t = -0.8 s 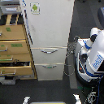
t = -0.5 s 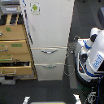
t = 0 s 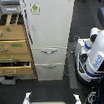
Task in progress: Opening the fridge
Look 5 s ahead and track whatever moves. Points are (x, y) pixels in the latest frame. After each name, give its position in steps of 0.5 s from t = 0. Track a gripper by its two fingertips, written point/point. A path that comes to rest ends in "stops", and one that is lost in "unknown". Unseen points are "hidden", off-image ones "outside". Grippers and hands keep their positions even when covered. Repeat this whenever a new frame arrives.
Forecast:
robot's right gripper: (32, 95)/(38, 102) (33, 83)/(39, 89) (33, 72)/(39, 76) (30, 65)/(37, 68) (28, 51)/(35, 52) (23, 31)/(30, 31) (21, 22)/(27, 21) (25, 21)/(28, 21) (26, 25)/(28, 25) (26, 25)/(28, 25) (26, 28)/(28, 28)

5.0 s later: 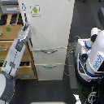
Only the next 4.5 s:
white fridge door: (47, 23) (47, 26) (46, 30) (48, 32) (51, 35) (56, 38) (66, 41) (82, 40) (85, 37) (88, 34)
robot's right gripper: (26, 28)/(28, 28) (19, 37)/(21, 38) outside outside (11, 57)/(13, 60) (33, 43)/(38, 47) (45, 37)/(50, 45) (50, 33)/(54, 43) (59, 34)/(64, 47) (39, 55)/(45, 63)

